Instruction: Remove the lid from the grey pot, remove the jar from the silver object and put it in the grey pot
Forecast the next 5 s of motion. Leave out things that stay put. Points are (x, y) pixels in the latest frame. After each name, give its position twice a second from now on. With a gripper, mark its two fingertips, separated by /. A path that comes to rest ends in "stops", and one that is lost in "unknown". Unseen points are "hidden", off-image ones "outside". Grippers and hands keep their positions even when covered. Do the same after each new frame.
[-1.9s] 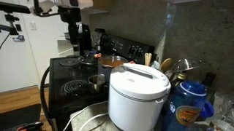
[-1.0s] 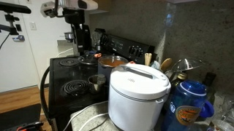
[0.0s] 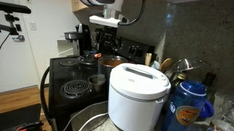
glass pot lid: (113, 61) (113, 61) (113, 61) (113, 61) (113, 61) (113, 61) (113, 61) (113, 61) (113, 59) (112, 56) (112, 52)
gripper: (114, 54)/(101, 51) (119, 52)/(106, 49) (119, 51)/(106, 48) (119, 53)/(106, 50) (118, 59)/(105, 56) (116, 57)/(104, 55) (115, 58)/(107, 56) (114, 57)/(112, 57) (114, 55)/(112, 55) (112, 50)/(111, 50) (113, 46)/(111, 46)

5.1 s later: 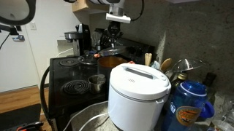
glass pot lid: (112, 51) (107, 47) (97, 48) (90, 48) (85, 47) (80, 50) (83, 62) (81, 68) (79, 71) stops
gripper: (113, 45)/(111, 45) (108, 41)/(106, 41) (99, 41)/(98, 40) (90, 43)/(88, 43) (87, 42)/(85, 41) (82, 43)/(80, 43) (81, 53)/(80, 52) (80, 58)/(79, 58) (85, 60)/(81, 58) (94, 56)/(84, 52) (97, 52)/(86, 48)

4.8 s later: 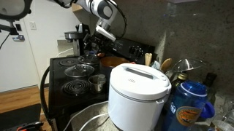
gripper: (96, 53)/(85, 49) (100, 52)/(88, 47) (102, 59)/(89, 53) (98, 70)/(86, 64) (102, 75)/(90, 70) (105, 76)/(93, 71) (105, 79)/(93, 73) (104, 80)/(93, 75) (106, 80)/(94, 75) (104, 79)/(98, 76) (105, 77)/(99, 75)

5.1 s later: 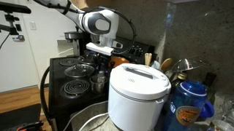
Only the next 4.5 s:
small spice jar: (100, 79) (99, 66) (106, 62) (114, 59) (116, 64) (115, 67) stops
gripper: (105, 75)/(99, 73) (103, 63)/(97, 61) (110, 48)/(103, 47) (119, 51)/(113, 51) (119, 60)/(114, 60) (118, 65)/(112, 64) (119, 65)/(110, 63) (118, 62)/(108, 60) (113, 51)/(102, 48) (107, 42)/(94, 39)

